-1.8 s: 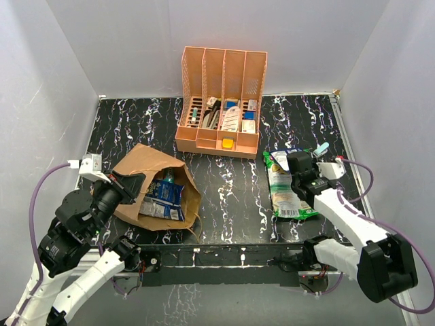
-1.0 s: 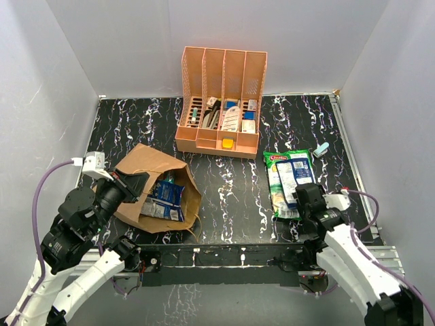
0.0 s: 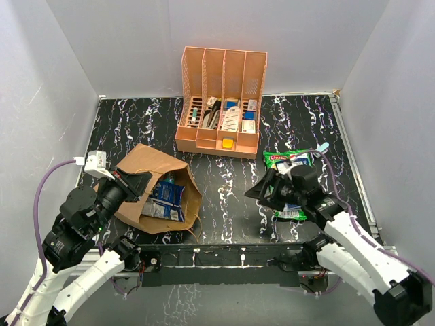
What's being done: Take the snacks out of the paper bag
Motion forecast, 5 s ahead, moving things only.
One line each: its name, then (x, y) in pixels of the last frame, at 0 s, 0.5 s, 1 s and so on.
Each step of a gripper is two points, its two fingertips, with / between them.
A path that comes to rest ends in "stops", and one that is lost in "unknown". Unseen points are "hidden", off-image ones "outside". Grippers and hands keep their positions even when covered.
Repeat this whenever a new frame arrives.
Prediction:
blue and silver chips packet: (162, 200) (162, 200) (164, 200) (162, 200) (170, 195) (225, 199) (251, 168) (284, 137) (299, 141) (301, 159) (299, 168)
robot's right gripper: (246, 193)/(259, 201) (170, 210)/(187, 206) (168, 208)/(188, 201) (165, 209)/(168, 208) (177, 203)/(181, 202) (233, 211)/(236, 211) (258, 186)/(262, 186) (280, 150)/(283, 152) (298, 150)/(300, 153) (298, 170)/(299, 173) (296, 182)/(296, 185)

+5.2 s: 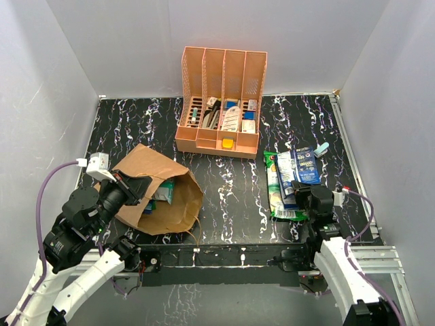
navy and white snack packet: (296, 182) (295, 184) (292, 186) stops
blue and silver chips packet: (298, 169) (296, 174) (295, 179) (294, 182) stops
teal snack packet: (160, 188) (160, 188) (160, 188) (160, 188) (160, 188) (160, 188) (160, 188) (159, 187) (165, 188) (188, 197) (231, 190)
robot's right gripper: (294, 182)/(294, 185) (291, 188)/(291, 191) (286, 191)/(292, 210) (279, 193)/(293, 206) (242, 193)/(256, 199) (164, 210)/(184, 204) (158, 193)/(178, 192) (153, 182)/(169, 184) (162, 183)/(165, 184) (190, 197)/(193, 197) (237, 199)/(240, 198)

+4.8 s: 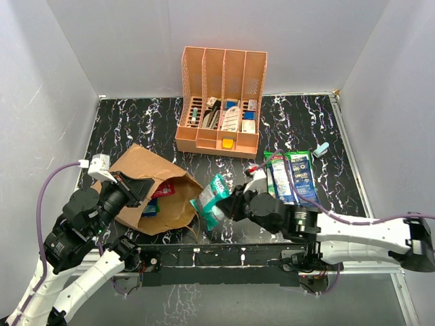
teal snack packet: (211, 201) (259, 173) (288, 162) (296, 168) (297, 175) (297, 180) (297, 185) (297, 190) stops
robot's left gripper: (152, 179)/(152, 179) (153, 178)/(154, 178) (154, 178)/(155, 178) (153, 180)/(154, 180) (153, 180)/(153, 180) (153, 180)/(153, 180) (152, 181)/(153, 181) (152, 189)/(153, 189) (153, 191)/(154, 191) (158, 197)/(158, 197) (158, 202)/(159, 202)
robot's right gripper: (217, 202)/(220, 201) (259, 182)/(262, 182) (290, 151)/(291, 152) (297, 172)/(298, 174) (301, 178)/(302, 180) (301, 192)/(303, 198) (300, 187)/(305, 201) (291, 187)/(299, 202) (280, 197)/(288, 212) (257, 201)/(268, 207) (185, 216)/(200, 203)

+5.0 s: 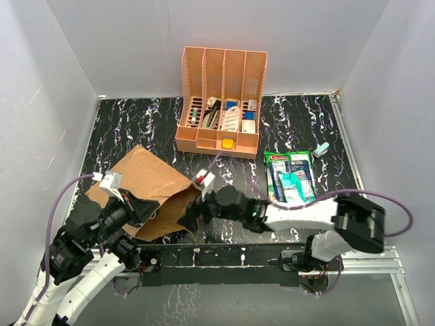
brown paper bag: (147, 194) (146, 194) (143, 193) (138, 191) (142, 194) stops
small red snack packet: hidden hidden hidden hidden hidden (169, 224) (202, 218) hidden hidden hidden hidden
robot's right gripper: (177, 221)/(191, 204) (172, 214)/(174, 196) (155, 209)/(153, 191) (153, 193)/(153, 187) (161, 199)/(161, 197) (173, 226)/(173, 224) (242, 195)/(244, 194) (289, 163)/(291, 163) (288, 170)/(290, 170) (286, 176)/(287, 176) (266, 167)/(285, 167)

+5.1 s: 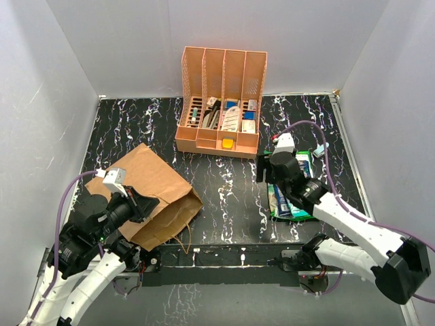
robot's right gripper: (257, 169)/(276, 167) (201, 227)/(204, 206) (154, 223)/(151, 210) (143, 224)/(138, 210) (155, 217)/(154, 204) (147, 219)/(146, 208) (137, 228)/(134, 213) (135, 210)/(135, 206) (155, 207)/(155, 206) (142, 222)/(141, 208) (129, 220)/(128, 204)

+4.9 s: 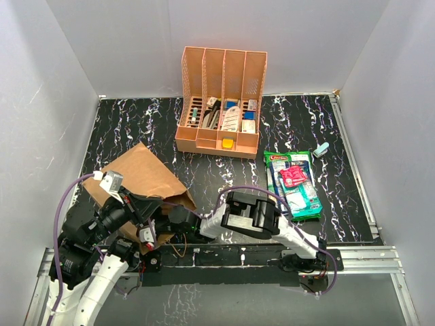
brown paper bag: (139, 195) (146, 192) (150, 192) stops
dark blue snack pouch: hidden hidden hidden hidden (170, 223) (212, 219) (227, 213) (235, 202) (249, 197) (269, 200) (271, 206)
robot's left gripper: (161, 198)/(162, 199) (162, 199)/(162, 199) (160, 198)/(161, 198) (159, 197)/(159, 197) (155, 195)/(156, 195) stops
robot's right gripper: (136, 226)/(134, 210) (129, 196)/(129, 193) (144, 196)/(144, 194) (150, 208)/(150, 206) (163, 225)/(163, 224) (212, 214)/(212, 212) (230, 195)/(231, 195) (245, 183)/(247, 182) (253, 177)/(254, 176) (259, 176)/(260, 176) (262, 183)/(266, 183)

